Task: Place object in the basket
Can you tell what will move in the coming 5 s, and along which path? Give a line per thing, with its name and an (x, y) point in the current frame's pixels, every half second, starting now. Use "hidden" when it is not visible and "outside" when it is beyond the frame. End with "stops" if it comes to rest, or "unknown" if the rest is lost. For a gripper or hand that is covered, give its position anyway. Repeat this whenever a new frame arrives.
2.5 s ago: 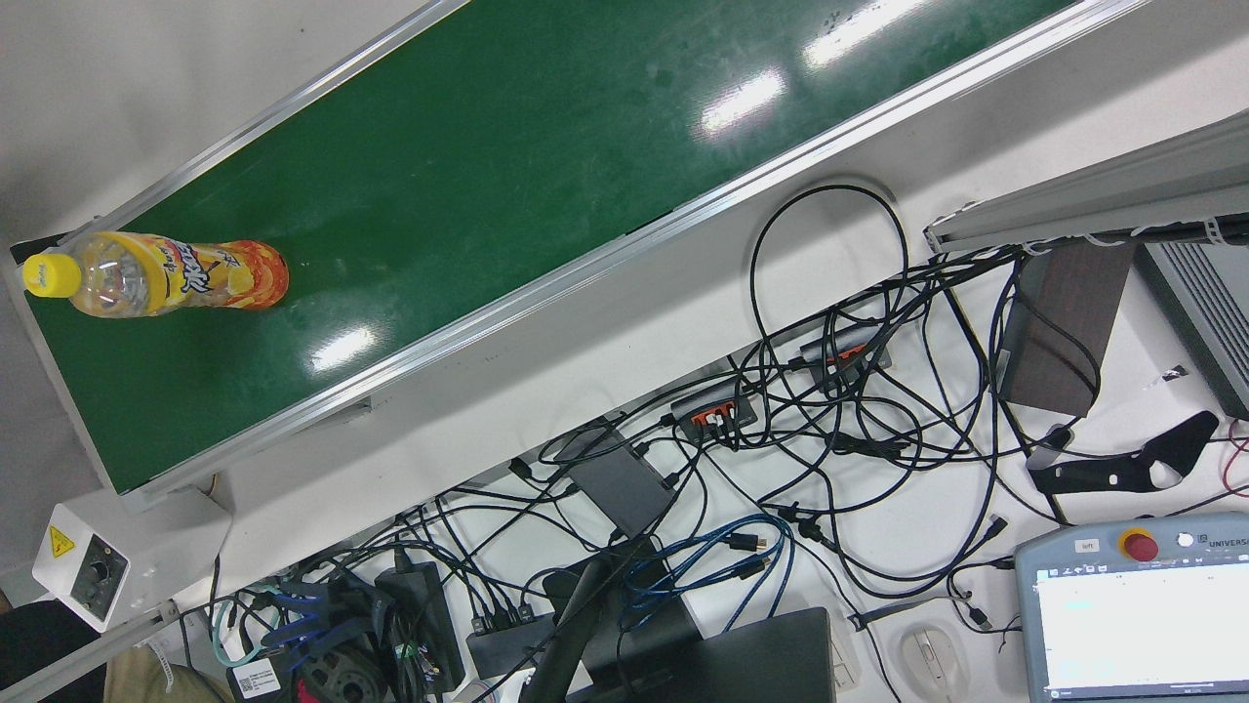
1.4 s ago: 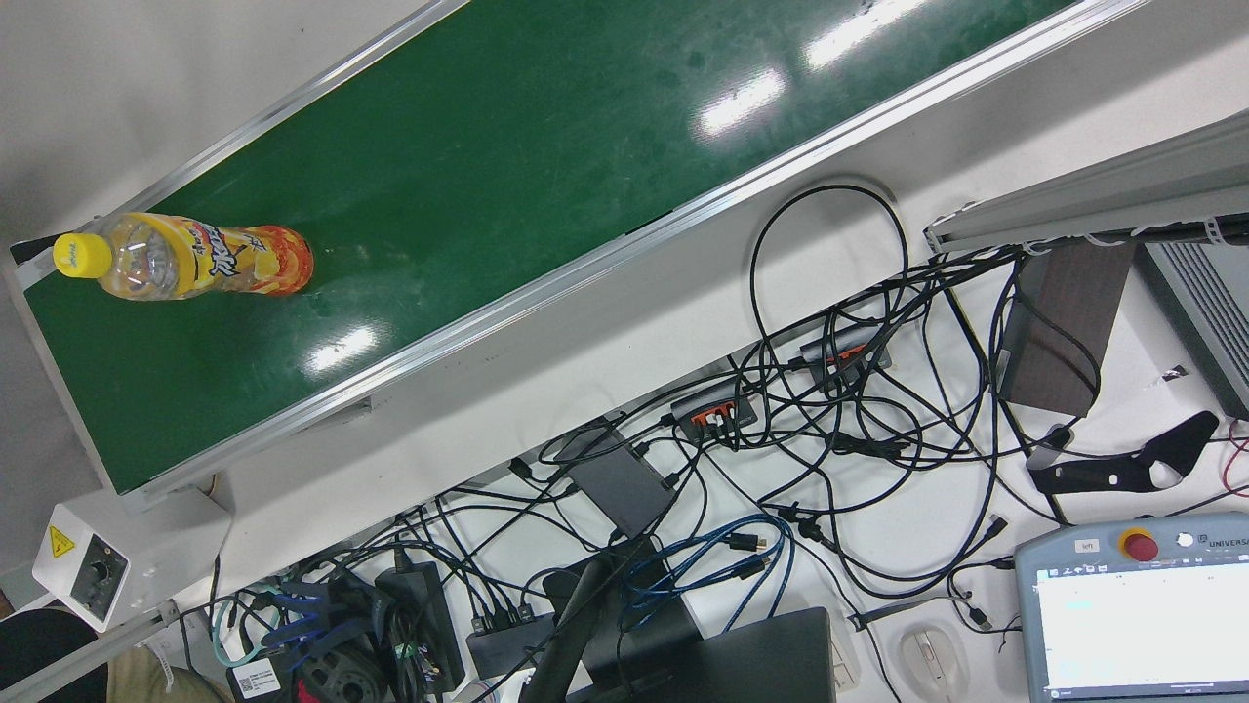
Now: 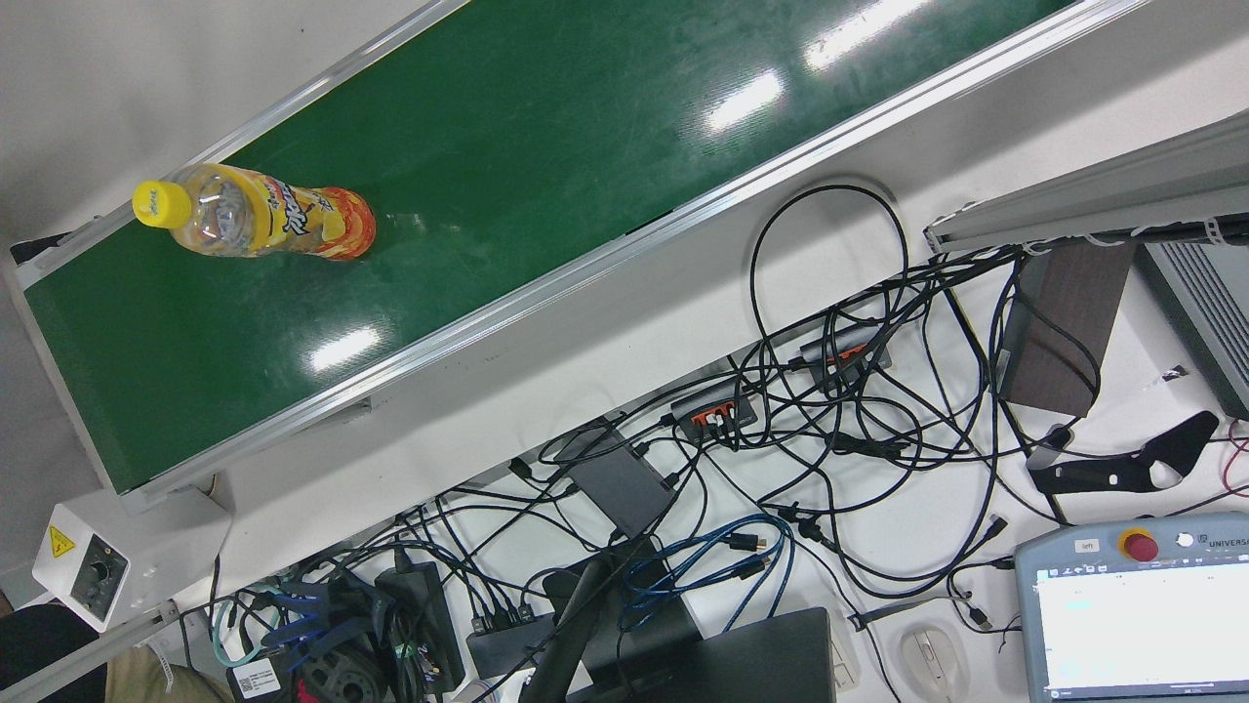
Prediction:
yellow-capped drink bottle: (258, 215) (286, 197) (310, 182) (331, 168) (357, 151) (381, 135) (402, 123) (423, 110) (448, 95) (476, 78) (504, 61)

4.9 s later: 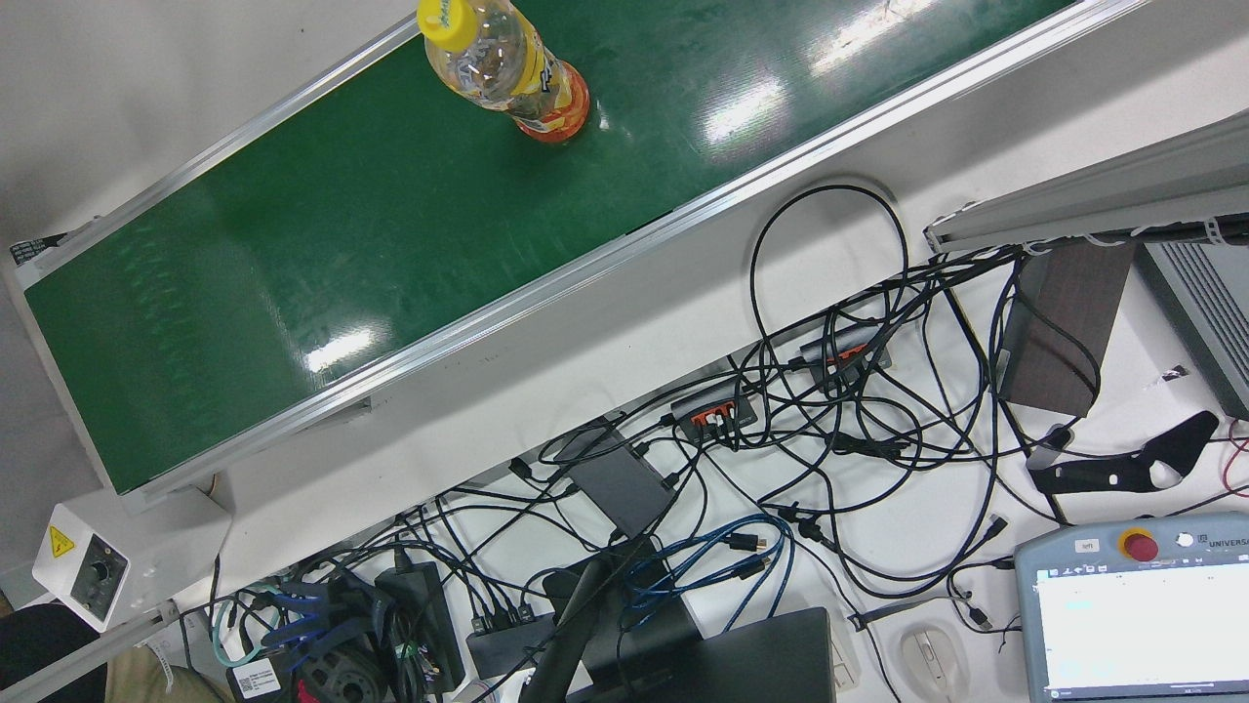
yellow-capped drink bottle: (502, 62) (527, 49) (553, 35) (581, 23) (611, 13) (641, 3) (669, 0) (696, 0) (726, 0) (762, 0) hidden

